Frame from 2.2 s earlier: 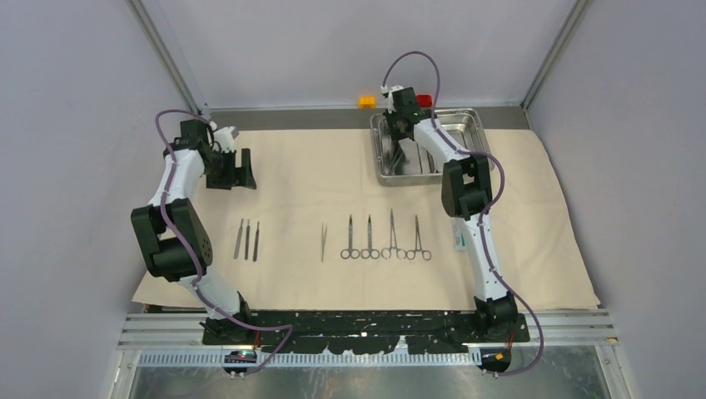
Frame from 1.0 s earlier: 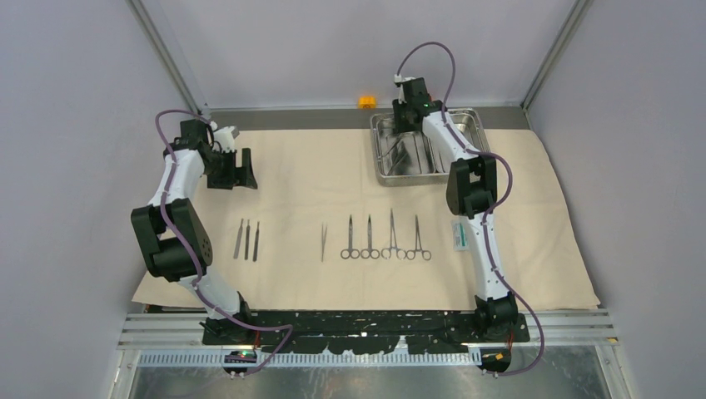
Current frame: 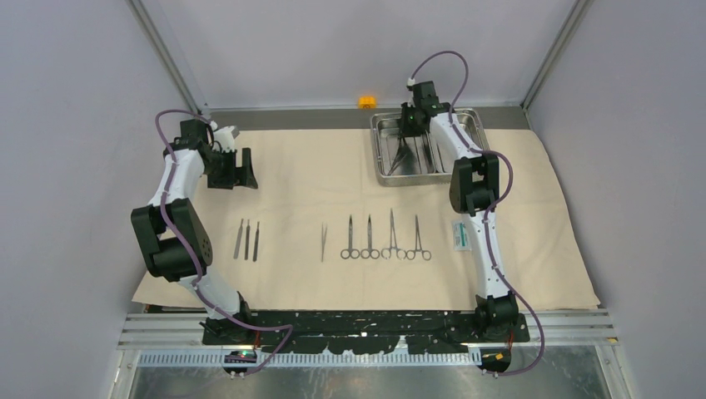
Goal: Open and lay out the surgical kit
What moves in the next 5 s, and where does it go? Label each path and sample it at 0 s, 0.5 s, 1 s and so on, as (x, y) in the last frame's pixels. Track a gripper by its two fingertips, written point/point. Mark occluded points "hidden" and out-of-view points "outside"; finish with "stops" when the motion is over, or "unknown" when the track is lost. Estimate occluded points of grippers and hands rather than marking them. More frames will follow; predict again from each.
steel tweezers: (398, 147) (399, 143) (398, 134) (391, 132) (381, 143) (377, 149) (377, 151) (374, 156) (356, 176) (342, 193) (340, 196)
robot's left gripper: (233, 187)/(257, 186) (232, 185)/(256, 183) (242, 166)/(266, 167) (304, 135)/(323, 136) (359, 148)/(377, 145) (371, 143)/(382, 140) (381, 149)/(385, 148) (383, 150)/(384, 149) (357, 179)/(357, 179) (344, 200)/(344, 199) (345, 198)/(345, 198)
robot's right gripper: (398, 135)/(401, 135) (400, 131)/(400, 131) (398, 123)/(398, 123) (397, 110)/(397, 110) (378, 130)/(378, 130) (380, 129)/(380, 129) (380, 133)/(380, 133) (380, 132)/(381, 132) (375, 122)/(384, 123) (353, 154)/(362, 154) (347, 173)/(351, 170)

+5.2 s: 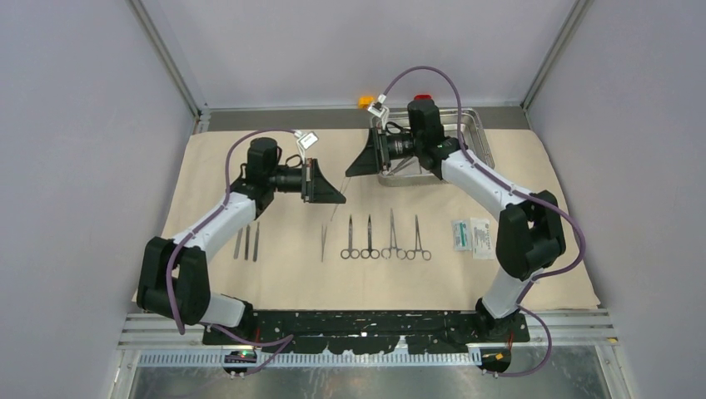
steel tweezers: (340, 197) (340, 197) (338, 199) (337, 201) (340, 202) (347, 199) hidden hidden hidden hidden (357, 180)
robot's left gripper: (345, 199)/(345, 199) (345, 199)/(345, 199) (344, 199)/(344, 199) (343, 198)/(343, 198) (341, 198)/(342, 198) (330, 188)/(338, 191) (342, 192)/(355, 200) (344, 184)/(355, 197) (343, 184)/(348, 190) (341, 183)/(342, 184) (321, 198)/(322, 200)
robot's right gripper: (347, 174)/(349, 172) (343, 172)/(344, 171) (343, 176)/(344, 174) (344, 180)/(345, 179) (346, 179)/(346, 179) (349, 178)/(349, 178) (356, 174)/(356, 174) (357, 176)/(357, 176) (356, 176)/(356, 176) (356, 173)/(360, 175) (365, 163)/(371, 168)

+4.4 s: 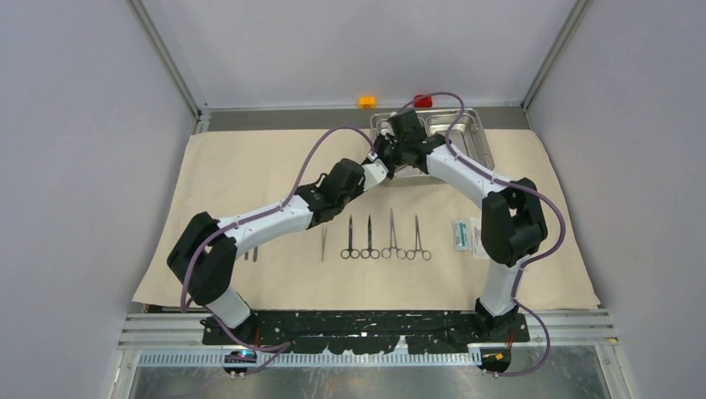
steel tweezers: hidden (357, 180) (325, 202) (308, 219) (309, 225) (311, 227) (312, 230) (313, 233) (313, 234) (314, 236) (314, 240)
robot's left gripper: (341, 183)/(342, 184) (326, 193)/(327, 194) (305, 214)/(306, 215) (309, 225)/(310, 225) (308, 234)/(309, 234) (310, 231)/(312, 231) (312, 233)/(314, 233) (312, 233)/(316, 233) (312, 235)/(315, 235) (312, 238)/(314, 238) (313, 242)/(315, 242)
robot's right gripper: (356, 174)/(358, 175) (361, 167)/(367, 172) (370, 154)/(377, 160) (379, 154)/(386, 159) (388, 156)/(393, 160) stops

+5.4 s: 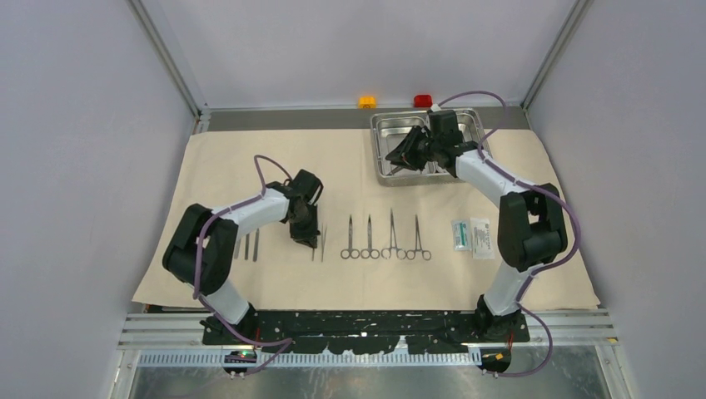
robot's left gripper: (313, 245)/(315, 244) (309, 246)/(319, 244) (307, 224)/(325, 223) (302, 199)/(325, 199) (306, 200)/(329, 199) (309, 198)/(331, 196) (310, 197)/(331, 195) (310, 197)/(331, 194) (311, 193)/(332, 190) stops
robot's right gripper: (388, 158)/(392, 161) (387, 154)/(392, 158) (388, 139)/(399, 142) (399, 145)/(411, 146) (408, 152)/(420, 154) (406, 152)/(416, 154) (409, 148)/(412, 148) (409, 146)/(409, 146) (408, 145)/(408, 145) (407, 141)/(411, 142) (400, 147)/(408, 147)

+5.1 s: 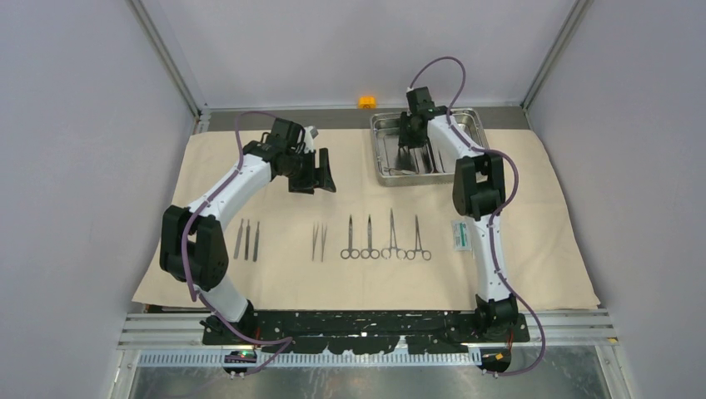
short steel tweezers: (404, 154) (402, 153) (402, 150) (404, 136) (385, 148) (365, 159) (361, 164) (361, 164) (359, 167) (344, 182) (307, 216)
robot's left gripper: (314, 192)/(334, 189) (313, 191)/(333, 188) (313, 191)/(333, 188) (313, 180)/(334, 177) (330, 145)/(348, 136) (343, 147)/(356, 135) (350, 152)/(358, 144) (356, 152)/(359, 148) (358, 151)/(358, 150) (349, 164)/(350, 164) (315, 200)/(315, 200)
robot's right gripper: (400, 147)/(408, 147) (402, 149)/(406, 149) (404, 147)/(405, 147) (403, 129)/(404, 129) (383, 136)/(384, 136) (361, 158)/(362, 158) (357, 159)/(358, 159) (356, 158)/(357, 158) (355, 159)/(356, 159) (358, 166)/(366, 164) (369, 178)/(375, 176)

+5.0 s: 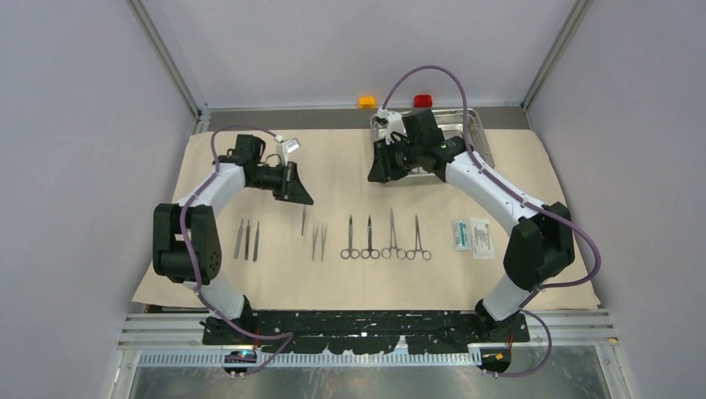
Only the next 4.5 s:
short steel tweezers: (303, 219) (302, 234) (303, 239) stops
robot's left gripper: (313, 202)/(314, 202) (311, 216)/(312, 216) (312, 223)/(313, 223) (313, 224)/(313, 224) (312, 226)/(313, 226) (311, 223)/(312, 223) (309, 223)/(311, 223) (308, 220)/(310, 222) stops

